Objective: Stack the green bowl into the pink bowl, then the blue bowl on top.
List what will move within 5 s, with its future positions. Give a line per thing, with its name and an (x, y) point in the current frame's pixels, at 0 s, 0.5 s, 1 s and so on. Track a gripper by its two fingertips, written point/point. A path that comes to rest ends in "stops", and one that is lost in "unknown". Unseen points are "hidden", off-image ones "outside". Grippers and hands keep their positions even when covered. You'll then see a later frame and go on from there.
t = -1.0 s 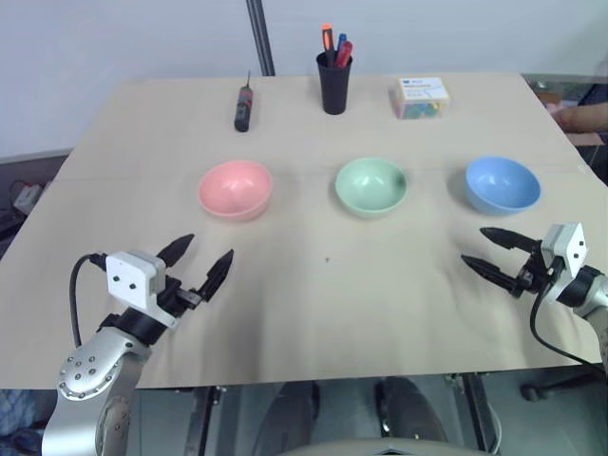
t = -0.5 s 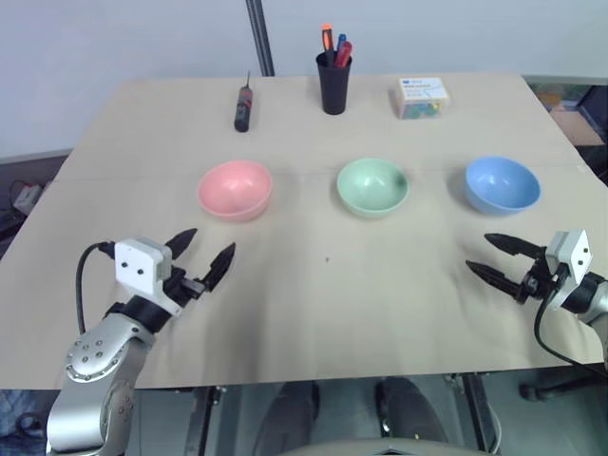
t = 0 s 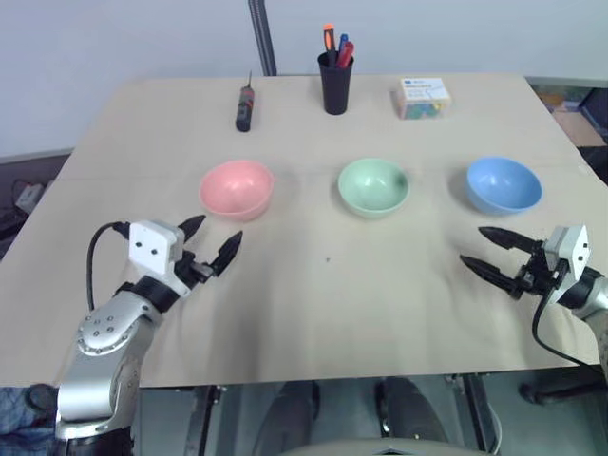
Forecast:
pink bowl: (236, 190) (236, 190) (240, 186) (244, 183) (256, 185) (268, 187) (324, 241) (332, 248) stops
green bowl: (372, 187) (372, 187) (372, 187) (372, 187) (372, 187) (372, 187) (372, 187) (372, 187) (372, 187) (373, 181) (373, 165)
left gripper: (205, 216)/(242, 231) (224, 181)/(258, 201) (242, 181)/(271, 200) (256, 174)/(283, 196) (265, 187)/(290, 203) (275, 201)/(297, 210) (322, 261)/(338, 275) (291, 232)/(312, 257) (245, 201)/(275, 235) (199, 204)/(238, 236) (199, 203)/(238, 234)
right gripper: (478, 228)/(460, 256) (447, 210)/(429, 244) (450, 210)/(431, 244) (451, 212)/(432, 246) (453, 212)/(433, 247) (455, 213)/(434, 248) (455, 210)/(434, 244) (432, 193)/(416, 227) (401, 180)/(392, 215) (373, 187)/(369, 215) (371, 190)/(367, 205)

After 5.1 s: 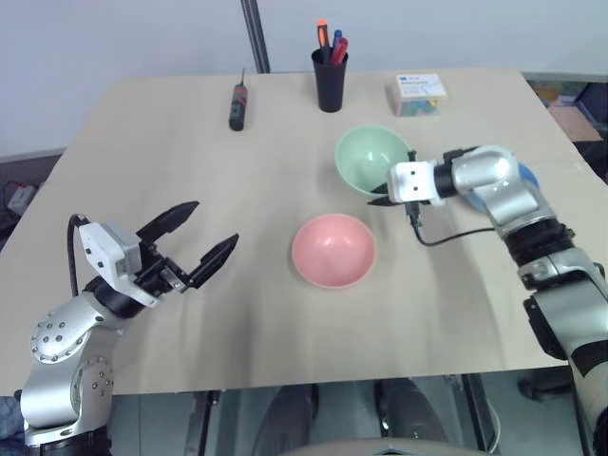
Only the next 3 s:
green bowl: (373, 162) (345, 213) (336, 244) stops
blue bowl: (503, 185) (503, 185) (503, 185) (501, 182) (490, 172) (408, 168) (334, 245)
left gripper: (199, 202)/(238, 234) (209, 187)/(244, 221) (229, 176)/(260, 212) (253, 167)/(281, 204) (257, 168)/(284, 206) (255, 172)/(280, 211) (247, 179)/(272, 217)
right gripper: (371, 191)/(367, 203) (352, 225)/(353, 247) (375, 196)/(376, 230) (480, 177)/(460, 191) (476, 184)/(459, 196) (415, 184)/(392, 204) (330, 240)/(340, 281)

